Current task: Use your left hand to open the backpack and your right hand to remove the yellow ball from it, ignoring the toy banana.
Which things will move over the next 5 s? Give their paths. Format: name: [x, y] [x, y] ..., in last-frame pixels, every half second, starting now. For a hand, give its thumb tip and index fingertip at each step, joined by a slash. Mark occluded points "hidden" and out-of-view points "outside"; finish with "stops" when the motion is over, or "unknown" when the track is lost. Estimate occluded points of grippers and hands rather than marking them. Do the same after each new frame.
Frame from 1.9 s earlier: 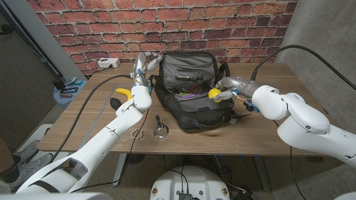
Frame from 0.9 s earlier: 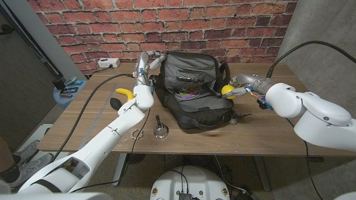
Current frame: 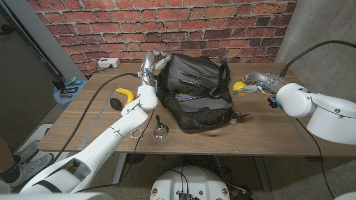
left robot hand: [172, 56]/[166, 56] [177, 57]/[171, 57] [181, 60]/[175, 58] [184, 63]/[178, 60] [187, 64]/[181, 61] [189, 66]/[183, 62] [192, 69]/[186, 64] [196, 71]/[191, 67] [200, 71]/[195, 69] [198, 69]/[195, 67] [194, 65]/[193, 65]
right robot hand: [233, 93]/[241, 82] [235, 91]/[244, 80] [235, 90]/[244, 79] [235, 90]/[243, 79] [234, 90]/[242, 79] [233, 89]/[242, 78] [232, 88]/[241, 77] stops

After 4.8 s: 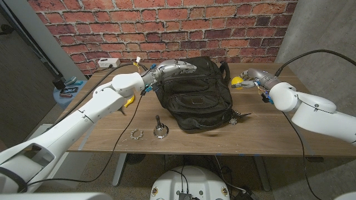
yellow toy lemon: [238, 83] [242, 81] [245, 79] [247, 77] [248, 75] [249, 73] [249, 72] [249, 72] [250, 72] [251, 72] [253, 74]
left robot hand: [196, 67]/[193, 66] [191, 62]/[193, 63] [186, 59]/[189, 59] [178, 57]/[181, 57] [171, 56]/[174, 54] [165, 56]/[169, 54] [158, 56]/[161, 54] [148, 57]/[151, 54] [142, 58]/[145, 54] [137, 61]/[140, 58] [134, 62]/[136, 59]
right robot hand: [231, 86]/[240, 76] [236, 84]/[244, 74] [239, 82]/[247, 72] [241, 79]/[249, 70] [241, 78]/[250, 69] [242, 76]/[251, 67] [243, 74]/[252, 66] [243, 74]/[253, 66] [244, 73]/[253, 66] [245, 74]/[254, 66] [247, 76]/[256, 69]

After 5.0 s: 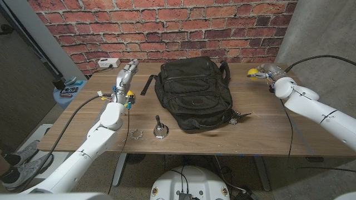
yellow toy lemon: [253, 74] [254, 77] [254, 79] [254, 82] [254, 84] [253, 87] [252, 88] [251, 88] [248, 88] stops
right robot hand: [247, 76]/[256, 69] [248, 78]/[257, 71] [248, 81]/[258, 74] [248, 83]/[258, 77] [248, 85]/[258, 79] [247, 88]/[257, 82] [246, 88]/[256, 83] [245, 88]/[255, 83] [243, 88]/[253, 83] [242, 87]/[252, 82] [241, 83]/[251, 79]

